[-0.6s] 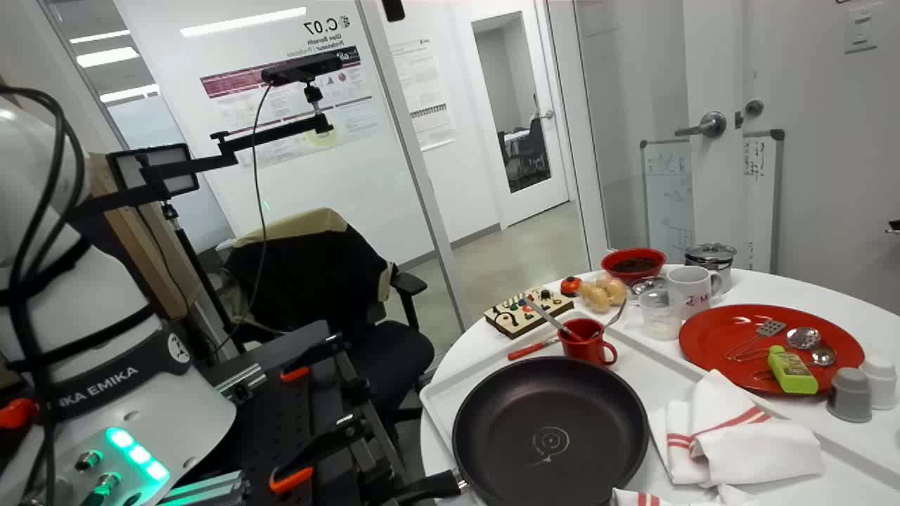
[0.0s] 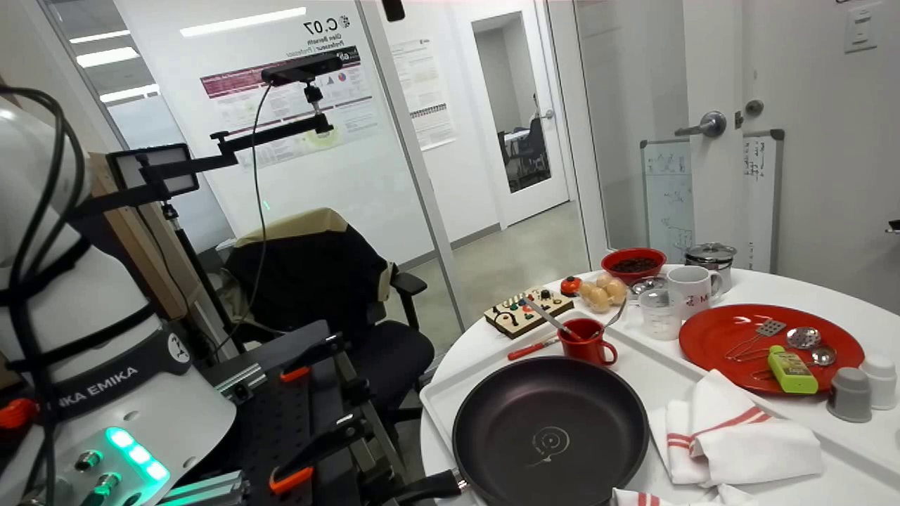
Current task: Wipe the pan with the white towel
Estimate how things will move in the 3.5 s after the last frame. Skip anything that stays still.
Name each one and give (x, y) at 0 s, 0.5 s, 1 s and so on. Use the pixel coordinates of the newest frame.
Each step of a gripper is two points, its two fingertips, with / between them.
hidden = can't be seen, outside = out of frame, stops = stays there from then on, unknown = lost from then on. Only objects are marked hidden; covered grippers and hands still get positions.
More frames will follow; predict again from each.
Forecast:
gripper: outside/(403, 20) outside/(404, 20) (487, 26)/(447, 50) (577, 93)/(528, 105) (638, 175)/(590, 160) (608, 272)/(580, 230) (593, 327)/(589, 272) (603, 374)/(613, 316)

